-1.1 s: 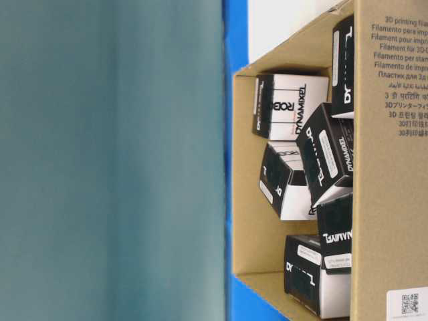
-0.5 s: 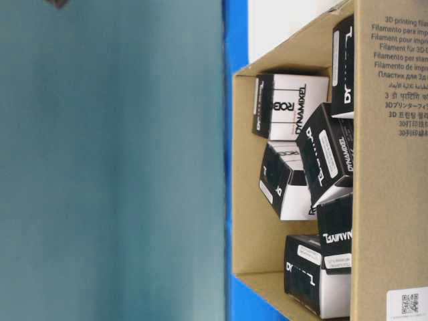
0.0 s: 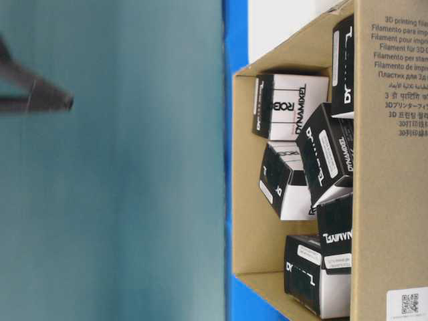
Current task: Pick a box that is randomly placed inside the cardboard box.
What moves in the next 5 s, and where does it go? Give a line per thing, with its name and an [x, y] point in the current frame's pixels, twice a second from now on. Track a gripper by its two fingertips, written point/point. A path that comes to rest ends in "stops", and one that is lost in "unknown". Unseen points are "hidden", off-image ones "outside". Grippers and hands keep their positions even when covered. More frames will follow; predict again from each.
black robot gripper: [72, 102]/[69, 100] [95, 184]/[92, 181] [147, 230]/[144, 226] [188, 274]/[188, 268] [230, 283]/[228, 273] [272, 291]/[267, 278] [302, 296]/[295, 279] [315, 298]/[306, 274] [317, 291]/[308, 268] [315, 282]/[307, 263] [322, 277]/[312, 258]

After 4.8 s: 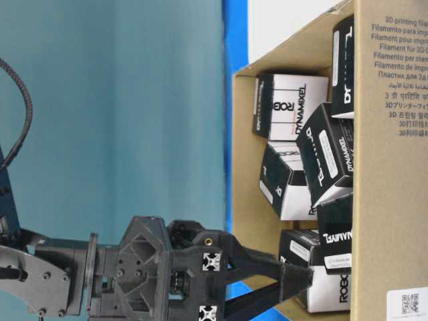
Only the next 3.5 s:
black and white Dynamixel box: [318, 270] [318, 270] [292, 257] [162, 196] [125, 56] [205, 6] [272, 10] [286, 13]
black robot gripper: [312, 278]/[305, 260] [336, 279]/[321, 258] [319, 275]/[302, 249] [169, 210]/[161, 184] [127, 70]/[123, 50] [207, 7]/[199, 13] [283, 2]/[265, 22] [300, 3]/[279, 25]

